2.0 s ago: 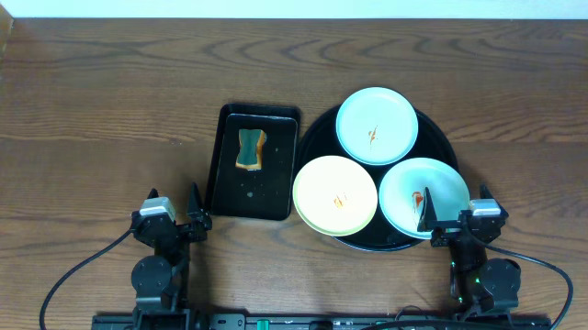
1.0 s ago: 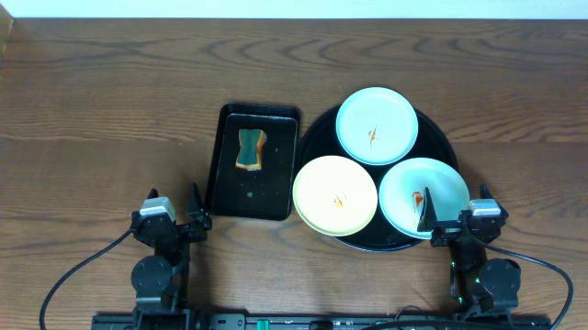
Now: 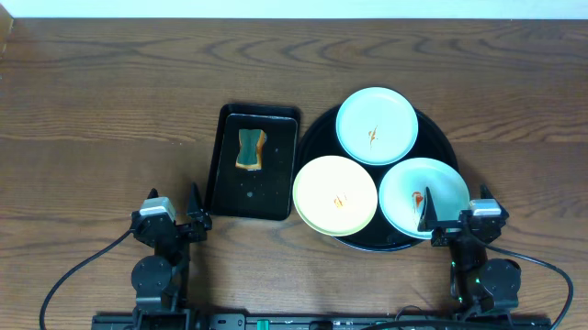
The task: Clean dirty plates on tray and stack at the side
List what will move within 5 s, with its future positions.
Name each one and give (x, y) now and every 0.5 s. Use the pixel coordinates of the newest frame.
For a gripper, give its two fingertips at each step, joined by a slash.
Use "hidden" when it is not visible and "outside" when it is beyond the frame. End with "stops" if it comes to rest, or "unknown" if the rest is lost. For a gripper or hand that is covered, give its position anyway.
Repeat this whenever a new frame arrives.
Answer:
robot's left gripper: (156, 191)/(193, 185) (158, 193)/(194, 187) (157, 174)/(194, 169) (174, 174)/(210, 170) (184, 149)/(219, 147) (233, 136)/(260, 139) (242, 147)/(263, 150) (236, 140)/(257, 143) (239, 145)/(258, 147) (247, 144)/(249, 145) (251, 144)/(253, 144)
robot's right gripper: (428, 188)/(480, 186) (429, 188)/(479, 188) (430, 179)/(480, 179) (415, 166)/(462, 165) (389, 173)/(428, 168) (373, 179)/(407, 174) stops

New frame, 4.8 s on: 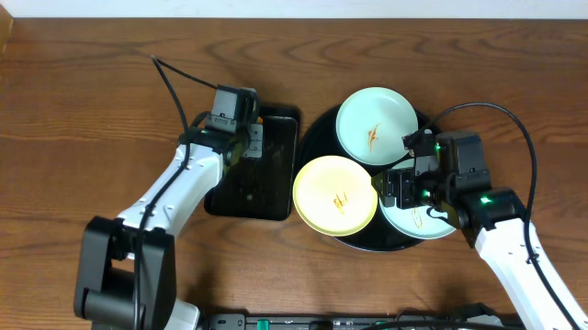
green and orange sponge: (252, 136) (254, 156) (254, 135) (252, 97) (253, 82) (253, 84) (257, 145) (281, 153) (305, 161) (326, 182) (345, 200)
yellow plate: (334, 195) (334, 195) (334, 195) (334, 195) (334, 195) (334, 195) (334, 195) (334, 195) (334, 195) (330, 205) (327, 213)
robot's left gripper: (247, 135)/(249, 136) (253, 155)/(254, 156) (251, 134)/(253, 134) (249, 93)/(251, 94) (249, 79)/(251, 79) (249, 84)/(251, 84) (256, 145)/(258, 145) (267, 158)/(268, 159) (302, 160)/(304, 160) (350, 188)/(351, 189) (345, 200)/(347, 200)
robot's right gripper: (373, 180)/(406, 176) (374, 181)/(406, 177) (374, 181)/(406, 177) (374, 181)/(406, 177) (374, 181)/(406, 177) (374, 182)/(406, 178) (374, 185)/(407, 184) (373, 196)/(401, 199) (355, 215)/(371, 219) (360, 222)/(365, 224) (364, 222)/(364, 222)

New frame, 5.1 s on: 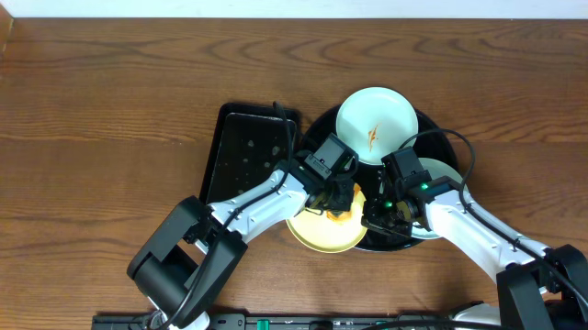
green and orange sponge: (345, 201) (347, 206) (350, 212) (332, 185) (292, 155) (251, 143) (267, 156) (284, 153) (293, 148) (265, 139) (251, 142)
yellow plate: (327, 213) (329, 210) (330, 207) (330, 203) (334, 195) (357, 178) (373, 149) (374, 144) (374, 144) (369, 137) (406, 118)
robot's left gripper: (342, 200)/(345, 200) (336, 191)/(339, 192) (352, 215)/(355, 215) (319, 182)/(322, 182) (290, 152)/(293, 152) (240, 140)/(243, 139) (266, 158)/(269, 158) (285, 154)/(288, 154) (294, 148)/(296, 148) (262, 134)/(265, 133) (248, 141)/(251, 140)
robot's right gripper: (364, 222)/(364, 222) (365, 220)/(365, 220) (367, 214)/(367, 214) (367, 213)/(367, 213) (371, 199)/(371, 199) (400, 169)/(400, 169) (414, 136)/(414, 136) (413, 128)/(413, 128) (413, 128)/(413, 128) (403, 123)/(403, 123) (439, 114)/(439, 114)

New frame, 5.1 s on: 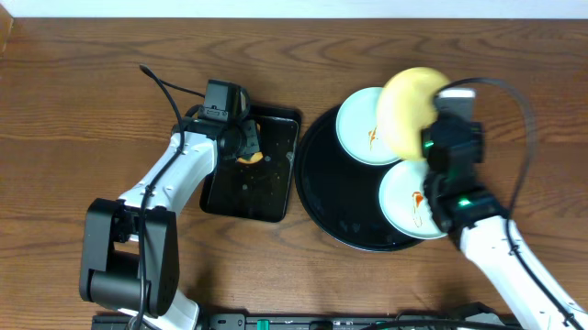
green and orange sponge: (249, 143) (248, 146) (248, 147) (248, 147) (248, 147) (249, 147) (287, 151) (362, 192) (368, 212) (350, 184) (339, 165)
yellow plate: (416, 114) (512, 130) (526, 161) stops
light blue plate: (424, 198) (424, 198) (424, 198) (424, 198) (420, 198) (399, 199) (377, 202) (364, 202) stops
robot's left gripper: (247, 142)/(250, 142) (246, 145)/(249, 145) (246, 146)/(249, 145) (246, 146)/(249, 145) (246, 147)/(249, 147) (246, 147)/(249, 147) (293, 147)/(296, 147) (367, 197)/(370, 198) (368, 211)/(371, 213) (344, 184)/(347, 185) (337, 163)/(341, 164)
robot's right gripper: (464, 112)/(464, 112) (569, 150)/(569, 150) (541, 155)/(556, 169) (460, 190)/(476, 203) (459, 206)/(460, 207) (441, 210)/(441, 210) (415, 211)/(415, 211) (407, 207)/(407, 207) (405, 208)/(405, 208) (399, 206)/(410, 210) (400, 207)/(410, 210)

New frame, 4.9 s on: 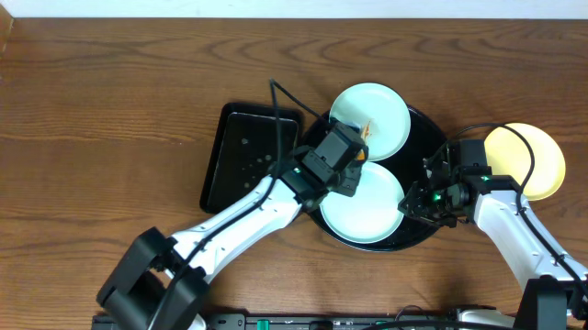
green and orange sponge: (350, 168) (295, 152) (263, 144) (264, 149) (265, 150) stops
light blue plate: (361, 202) (362, 202) (388, 189) (450, 157) (524, 166) hidden hidden hidden hidden hidden hidden
robot's left gripper: (344, 164)/(347, 165) (292, 146)/(296, 146) (257, 152)/(260, 152) (270, 149)/(273, 149) (259, 149)/(264, 149) (261, 152)/(270, 152) stops
robot's right gripper: (400, 206)/(410, 210) (400, 206)/(404, 207) (411, 186)/(411, 186) (491, 139)/(491, 139) (570, 155)/(570, 155) (547, 164)/(556, 170) (539, 182)/(554, 194) (542, 210)/(556, 229) (555, 193)/(577, 210) (549, 221)/(566, 231) (557, 227)/(557, 227)

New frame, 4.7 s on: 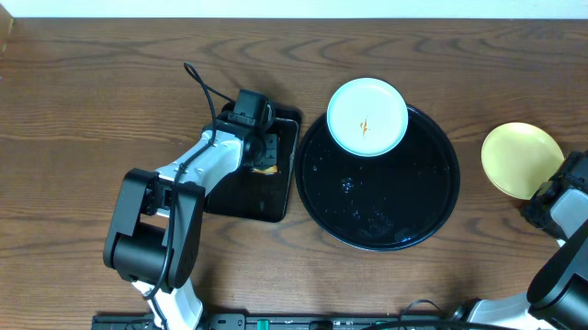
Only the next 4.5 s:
light blue plate: (367, 116) (367, 116) (367, 116) (367, 116) (367, 116) (367, 116) (367, 116) (365, 122) (362, 131) (358, 139)
robot's left gripper: (260, 154)/(270, 154) (260, 154)/(270, 154) (260, 154)/(270, 154) (260, 154)/(270, 154) (258, 154)/(271, 155) (265, 152)/(267, 153) (257, 141)/(277, 143) (269, 135)/(270, 136) (254, 152)/(274, 153) (262, 154)/(264, 154)
robot's right gripper: (553, 224)/(561, 229) (556, 226)/(556, 226) (576, 176)/(576, 176) (533, 122)/(533, 122) (491, 126)/(502, 129) (437, 133)/(449, 134) (404, 131)/(418, 129) (392, 133)/(407, 131) (387, 135)/(402, 136) (393, 140)/(393, 140)

